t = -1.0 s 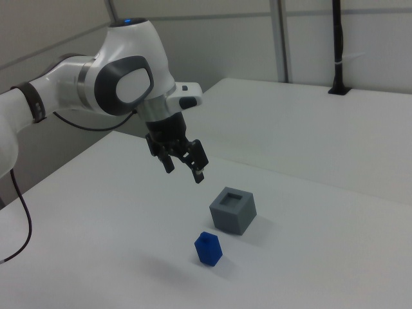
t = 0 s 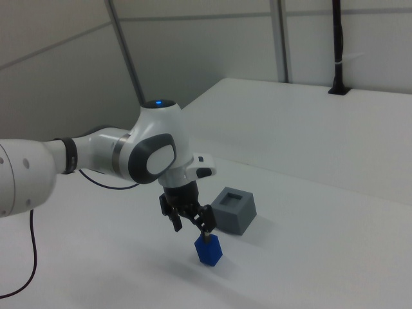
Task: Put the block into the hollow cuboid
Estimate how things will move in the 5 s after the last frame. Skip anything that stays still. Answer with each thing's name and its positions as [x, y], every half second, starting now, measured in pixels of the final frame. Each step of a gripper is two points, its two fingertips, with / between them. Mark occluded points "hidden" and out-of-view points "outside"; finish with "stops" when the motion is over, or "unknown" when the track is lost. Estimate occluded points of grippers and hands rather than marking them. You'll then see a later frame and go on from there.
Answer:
blue block: [209, 249] [209, 249] [209, 228] [210, 207] [216, 200] [223, 196] [229, 192] stops
gripper: [207, 241]/[181, 230] [217, 251]/[191, 241] [214, 249]/[198, 242] [213, 216]/[199, 210] [225, 176]/[211, 171] [232, 187]/[218, 184] [233, 190]/[218, 187] [234, 188]/[219, 185] [234, 187]/[220, 184] [234, 192]/[215, 188] [229, 190]/[202, 183]

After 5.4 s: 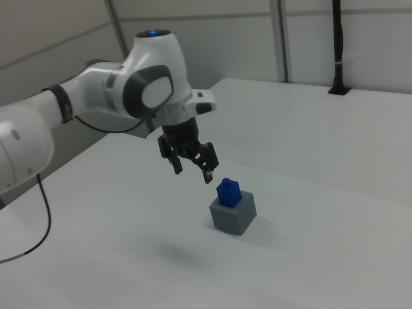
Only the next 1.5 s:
gripper: [210, 182]/[182, 174] [197, 189]/[169, 181] [194, 190]/[167, 182] [193, 190]/[165, 181]

